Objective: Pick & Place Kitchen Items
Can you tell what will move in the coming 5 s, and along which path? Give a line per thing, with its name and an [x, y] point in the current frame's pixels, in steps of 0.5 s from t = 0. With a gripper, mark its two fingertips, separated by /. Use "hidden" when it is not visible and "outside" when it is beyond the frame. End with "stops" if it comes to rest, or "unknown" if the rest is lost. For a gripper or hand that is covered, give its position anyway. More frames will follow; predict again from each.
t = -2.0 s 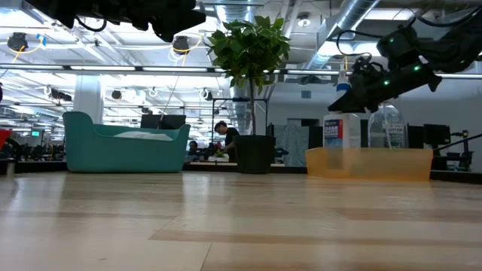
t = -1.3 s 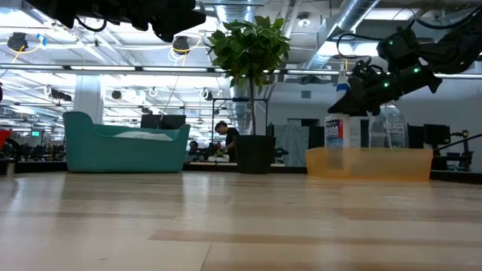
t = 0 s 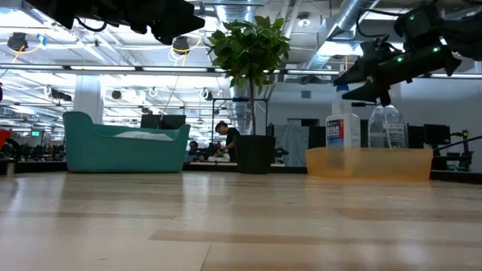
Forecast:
robot's left gripper: [203, 23]/[193, 11] [203, 23]/[193, 11] [196, 7]/outside [177, 11]/[177, 10] [159, 65]/[159, 65] [137, 52]/[137, 52] [120, 43]/[120, 43] [112, 42]/[112, 42] [122, 55]/[122, 55] [118, 55]/[118, 55] [121, 65]/[121, 64]
robot's right gripper: [334, 77]/[342, 89] [344, 64]/[346, 76] [361, 63]/[361, 63] [382, 49]/[382, 49] [390, 47]/[390, 47] [386, 50]/[386, 50] [385, 51]/[385, 51] [385, 55]/[385, 55] [381, 57]/[381, 57] [376, 48]/[376, 48] [347, 43]/[347, 43]

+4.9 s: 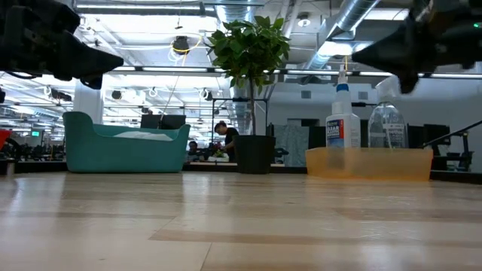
robot's left gripper: [121, 62]/[121, 61] [122, 76]/[122, 76] [122, 84]/[122, 83] stops
robot's right gripper: [355, 52]/[355, 52] [352, 36]/[352, 36] [368, 52]/[368, 52] [385, 46]/[385, 46] [386, 55]/[386, 55] [379, 61]/[378, 61] stops

